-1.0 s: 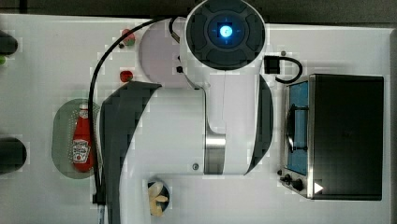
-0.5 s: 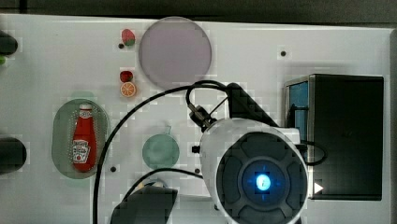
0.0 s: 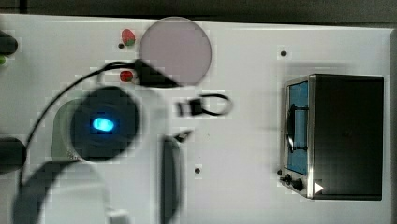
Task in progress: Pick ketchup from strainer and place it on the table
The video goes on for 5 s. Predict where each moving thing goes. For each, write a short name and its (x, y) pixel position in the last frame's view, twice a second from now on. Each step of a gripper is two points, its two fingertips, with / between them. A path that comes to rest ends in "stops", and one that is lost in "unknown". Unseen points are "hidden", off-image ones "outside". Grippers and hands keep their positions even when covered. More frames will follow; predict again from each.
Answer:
red ketchup bottle: hidden (84, 140) (84, 140) (84, 140) (85, 139) (85, 137) (82, 139) (57, 117) (86, 84) (175, 60) hidden
gripper: (179, 125)/(145, 104) (87, 140)/(50, 135) (57, 151)/(21, 154) (86, 155)/(56, 156) (92, 159)/(64, 158) (93, 158)/(74, 157) (87, 162)/(67, 160) (47, 151)/(23, 146) (70, 119)/(45, 109) (167, 89)/(147, 75) (229, 102)/(210, 90)

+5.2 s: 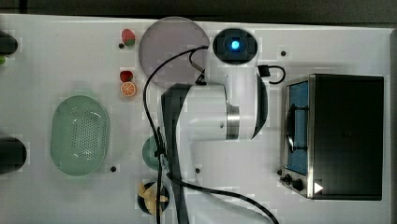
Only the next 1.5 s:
red ketchup bottle: hidden (217, 105) (210, 122) hidden
gripper: (229, 108)/(211, 97) (215, 129)/(198, 120) (215, 136)/(190, 126) (228, 104)/(199, 87)

